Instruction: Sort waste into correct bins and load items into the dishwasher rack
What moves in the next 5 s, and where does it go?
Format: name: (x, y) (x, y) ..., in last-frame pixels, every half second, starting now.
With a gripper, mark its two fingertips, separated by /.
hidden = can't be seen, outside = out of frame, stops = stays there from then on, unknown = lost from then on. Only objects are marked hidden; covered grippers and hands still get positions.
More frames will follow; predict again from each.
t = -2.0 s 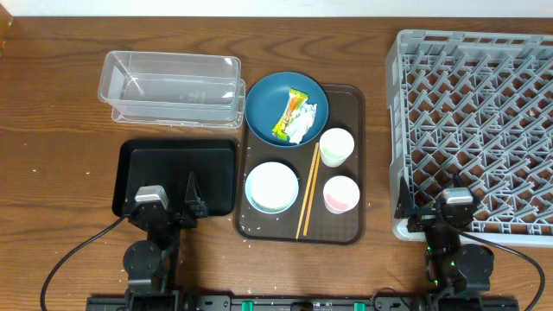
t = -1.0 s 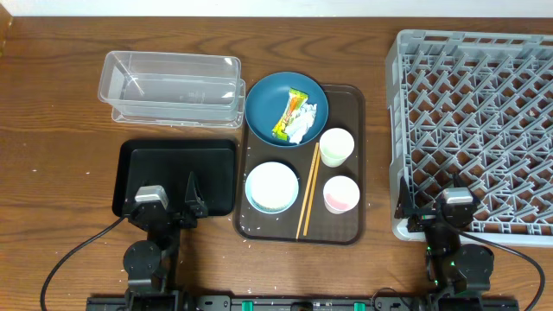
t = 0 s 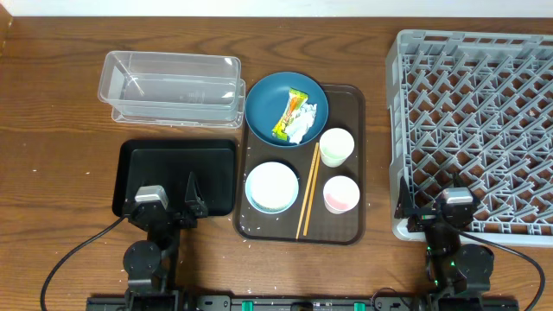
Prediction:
crumpled white napkin: (301, 123) (301, 123) (301, 123) (301, 123) (301, 123) (302, 121) hidden (206, 98) stops
yellow snack wrapper: (289, 114) (289, 114) (289, 114) (289, 114) (289, 114) hidden (288, 113) (288, 113) (288, 113) (288, 112) (285, 99)
robot's left gripper: (147, 179)/(192, 175) (150, 182)/(193, 175) (153, 185)/(198, 175) (166, 149)/(210, 143) (255, 103)/(293, 115) (291, 130)/(298, 133) (278, 100)/(279, 100) (193, 64)/(211, 64) (249, 75)/(273, 83) (271, 110)/(295, 121) (281, 129)/(282, 129)
robot's right gripper: (403, 177)/(450, 175) (408, 174)/(458, 174) (412, 168)/(462, 170) (413, 156)/(464, 159) (414, 156)/(464, 159) (413, 158)/(464, 160) (413, 158)/(464, 160) (413, 158)/(464, 160) (413, 158)/(464, 161) stops

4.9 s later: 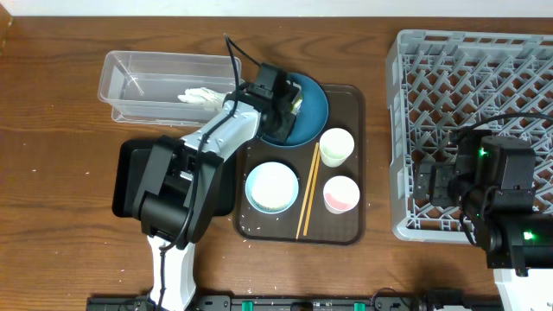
yellow snack wrapper: (291, 110) (259, 55) hidden hidden (168, 92) stops
pink cup: (341, 194) (341, 194) (341, 194) (341, 194) (341, 194) (339, 188) (328, 153) (330, 129) (353, 151) (351, 148) (463, 135)
robot's left gripper: (283, 126)/(283, 126) (254, 83)/(255, 83) (181, 78)/(198, 79) (203, 92)/(232, 96) (284, 150)/(309, 159) (323, 192)/(337, 199) (319, 177)/(320, 178) (318, 133)/(318, 133) (341, 155)/(342, 155) (324, 161)/(338, 156) (222, 142)/(250, 140)
robot's right gripper: (413, 162)/(464, 165) (413, 163)/(464, 165) (413, 163)/(464, 165) (413, 163)/(464, 165) (413, 163)/(464, 166) (413, 168)/(463, 171) (430, 169)/(483, 178) (356, 173)/(382, 150) (351, 166)/(364, 140) (355, 160)/(365, 145) (446, 135)/(471, 140)

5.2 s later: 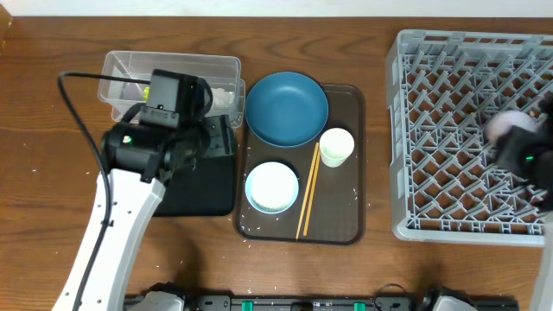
pale green cup: (336, 147) (336, 147) (336, 147) (336, 147) (336, 147) (331, 148) (328, 144) (331, 122) (352, 133) (424, 147) (496, 160)
robot's left gripper: (202, 137)/(232, 134) (199, 137)/(229, 133) (198, 140)/(228, 137) (197, 139)/(231, 135) (269, 118)/(300, 122) (317, 150)/(324, 152) (310, 134)/(311, 134) (319, 126)/(319, 126) (326, 133)/(327, 132) (279, 155)/(304, 150) (211, 141)/(245, 139)
robot's right gripper: (503, 139)/(529, 151) outside outside outside (485, 119)/(524, 147) (467, 119)/(509, 143) (454, 122)/(495, 139) (365, 141)/(382, 127) (344, 142)/(348, 129) (364, 141)/(377, 135) (499, 143)/(525, 153)

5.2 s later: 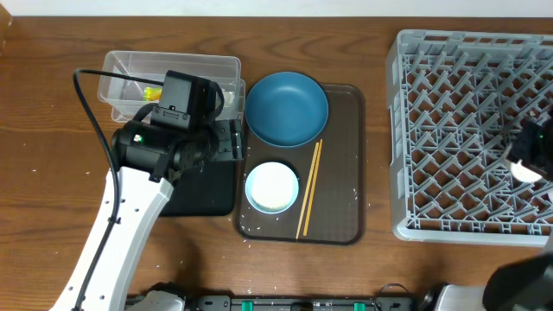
pale green cup: (525, 166) (525, 187) (524, 187) stops
light blue bowl: (271, 187) (271, 187) (271, 187) (271, 187) (263, 184) (249, 179) (235, 174) (219, 170) (207, 164) (197, 154) (192, 150)
white rice: (273, 187) (273, 187) (273, 187) (273, 187) (264, 184) (250, 180) (236, 175) (214, 175) (197, 182) stops
robot's left gripper: (207, 142)/(242, 139) (205, 142)/(241, 139) (203, 150)/(239, 148) (231, 162)/(266, 165) (284, 182)/(308, 189) (296, 198)/(297, 198) (279, 187)/(280, 187) (235, 157)/(236, 157) (205, 152)/(205, 152) (191, 140)/(191, 140) (186, 139)/(185, 138)
robot's right gripper: (519, 159)/(543, 172) (519, 166)/outside (485, 131)/(524, 158) (421, 124)/(466, 133) (427, 126)/(473, 136) (427, 126)/(474, 136) stops

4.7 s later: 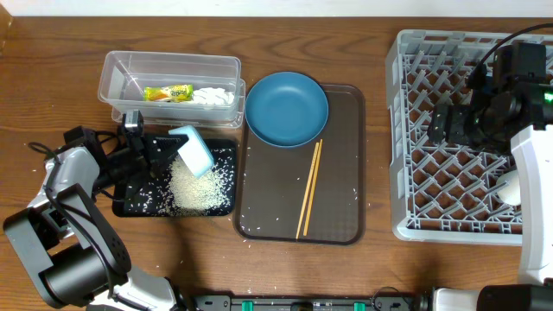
light blue bowl: (193, 150) (191, 150) (206, 154) (273, 180) (295, 182) (312, 184) (319, 185) (325, 174) (334, 155) (468, 63) hidden
robot's left gripper: (186, 138)/(186, 138) (185, 139)/(185, 139) (202, 143)/(202, 142) (291, 185)/(292, 185) (320, 188)/(324, 190) (283, 182)/(303, 190) (203, 165)/(231, 163) (192, 170)/(221, 165) stops
robot's right gripper: (427, 129)/(475, 139) (427, 131)/(475, 140) (427, 131)/(475, 140) (427, 131)/(475, 140) (425, 130)/(473, 140) (408, 111)/(452, 120) (343, 136)/(375, 133) (333, 173)/(340, 172) (362, 148)/(362, 148) (514, 71)/(514, 71) outside

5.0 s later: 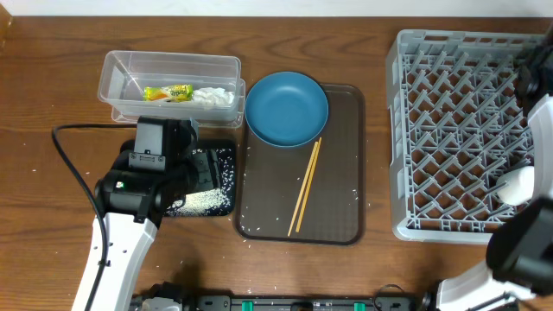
dark blue plate: (287, 110) (287, 110) (287, 110) (287, 110) (287, 110) (287, 110) (289, 114) (352, 54) hidden hidden hidden
robot's right gripper: outside outside outside outside (519, 92)/outside (356, 76)/(379, 77) (327, 120)/(327, 120) (405, 46)/(405, 46) outside outside outside

